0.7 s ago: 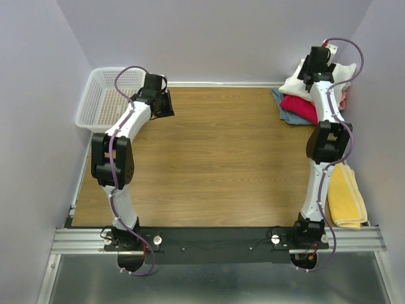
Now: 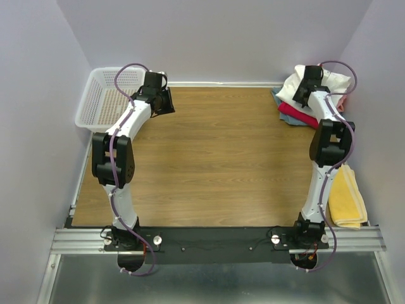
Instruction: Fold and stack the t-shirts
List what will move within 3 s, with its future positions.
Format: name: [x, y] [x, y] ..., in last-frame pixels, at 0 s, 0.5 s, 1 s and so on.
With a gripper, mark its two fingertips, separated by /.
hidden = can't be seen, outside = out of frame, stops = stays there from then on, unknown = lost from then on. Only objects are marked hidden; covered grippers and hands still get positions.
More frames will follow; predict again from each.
robot's left gripper: [171, 111]/[174, 111] [172, 111]/[175, 110] [171, 116]/[175, 115] [171, 115]/[174, 114] [172, 117]/[175, 117] [172, 113]/[175, 113] [168, 101]/[178, 101]
robot's right gripper: [298, 101]/[309, 106] [297, 105]/[308, 110] [304, 83]/[315, 88] [303, 88]/[313, 93] [313, 83]/[323, 89] [318, 70]/[328, 77] [295, 61]/[308, 67]

